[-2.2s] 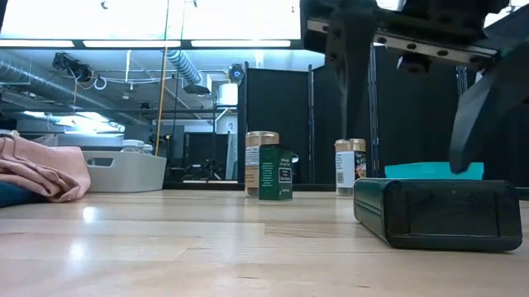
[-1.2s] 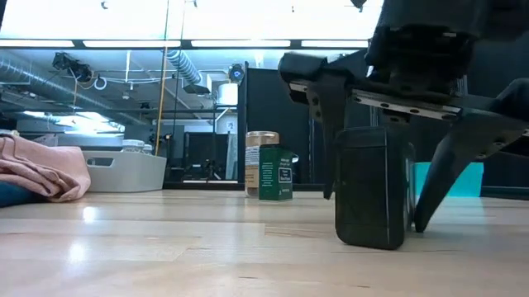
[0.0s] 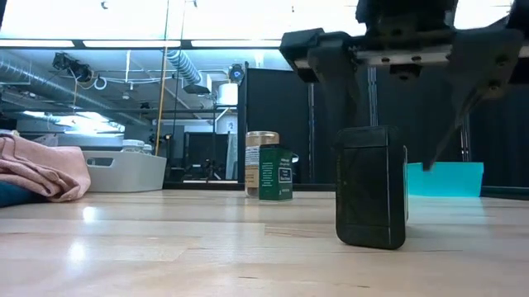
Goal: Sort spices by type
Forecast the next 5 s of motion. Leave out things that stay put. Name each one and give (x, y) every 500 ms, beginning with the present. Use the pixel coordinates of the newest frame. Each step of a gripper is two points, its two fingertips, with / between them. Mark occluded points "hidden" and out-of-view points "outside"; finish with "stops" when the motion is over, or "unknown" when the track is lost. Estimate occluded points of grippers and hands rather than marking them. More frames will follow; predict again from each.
large green spice tin: (371, 186) (384, 185) (396, 184) (419, 183) (429, 183) (435, 182) (435, 182) (435, 182) (435, 182) (431, 182) (398, 145)
robot's right gripper: (432, 155)/(343, 147) (408, 182)/(348, 173) (429, 180)/(386, 178) (448, 177)/(416, 177) (461, 172)/(435, 171) (467, 169)/(427, 168) (438, 138)/(398, 139) (459, 177)/(410, 175) (436, 177)/(396, 174) (425, 177)/(402, 176) (384, 146)/(369, 146)

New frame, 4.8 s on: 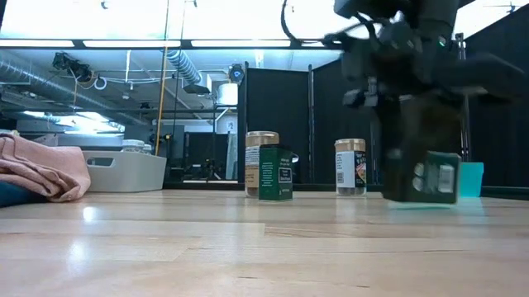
large green spice tin: (422, 177) (364, 98) (354, 114) (356, 141) (358, 160) (360, 165) (361, 170) stops
robot's left gripper: outside outside outside outside outside outside outside outside outside outside (162, 1)/outside
robot's right gripper: (411, 172)/(391, 169) (337, 74)/(334, 80) (334, 72)/(337, 83) (347, 113)/(350, 120) (336, 134)/(340, 140) (344, 133)/(346, 142) (352, 104)/(352, 117) (401, 73)/(392, 84) (380, 75)/(366, 84) (360, 108)/(349, 112) (355, 110)/(346, 117)

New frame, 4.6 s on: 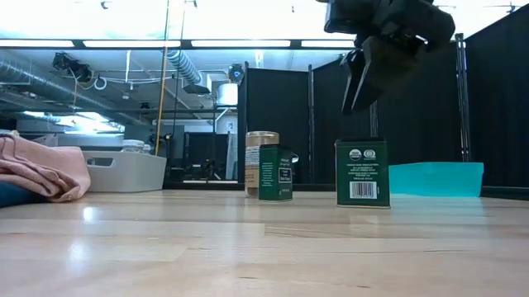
large green spice tin: (362, 173) (362, 173) (362, 173) (362, 173) (370, 172) (435, 59) hidden hidden hidden hidden hidden
robot's left gripper: outside (162, 4)/outside stops
robot's right gripper: (358, 109)/(348, 113) (357, 109)/(347, 117) (353, 118)/(344, 125) (360, 149)/(349, 152) (368, 148)/(361, 149) (426, 29)/(415, 45) outside outside outside outside outside

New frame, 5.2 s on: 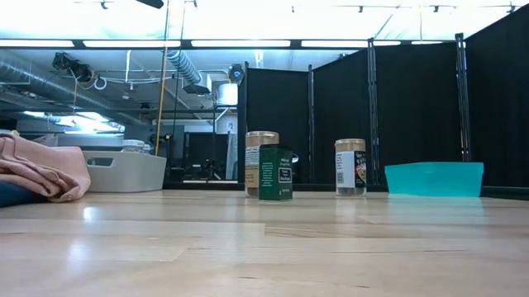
green black pepper tin: (275, 172) (275, 172) (275, 172) (275, 172) (275, 172) (278, 173) (288, 173) (297, 148) (310, 98) hidden hidden
robot's right gripper: outside (420, 2)/(414, 17) (310, 22)/(302, 31) (284, 86)/(268, 85) (280, 136)/(262, 130) (281, 150)/(262, 144) (295, 164)/(279, 159) (299, 150)/(287, 147) (337, 40)/(327, 47) outside outside

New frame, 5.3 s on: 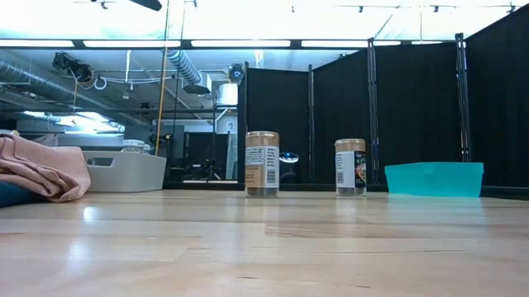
robot's left gripper: (162, 9)/outside (163, 9)/outside (163, 9)/outside (163, 9)/outside (163, 9)/outside (163, 9)/outside (163, 9)/outside (164, 8)/outside (183, 30)/(200, 8) (192, 27)/(209, 3) (191, 27)/(209, 3)

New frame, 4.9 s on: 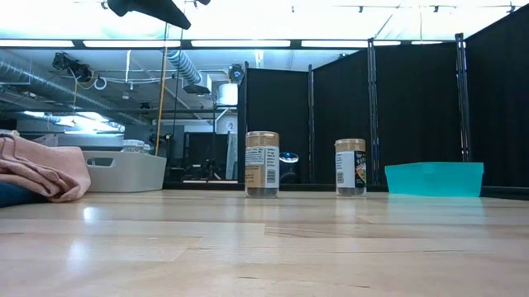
robot's left gripper: (191, 27)/(209, 3) (191, 27)/(209, 3) (191, 27)/(209, 3) (191, 27)/(209, 3) (191, 28)/(208, 4) (191, 28)/(208, 3) (190, 28)/(207, 3) (191, 28)/(208, 2) (211, 6)/outside outside outside

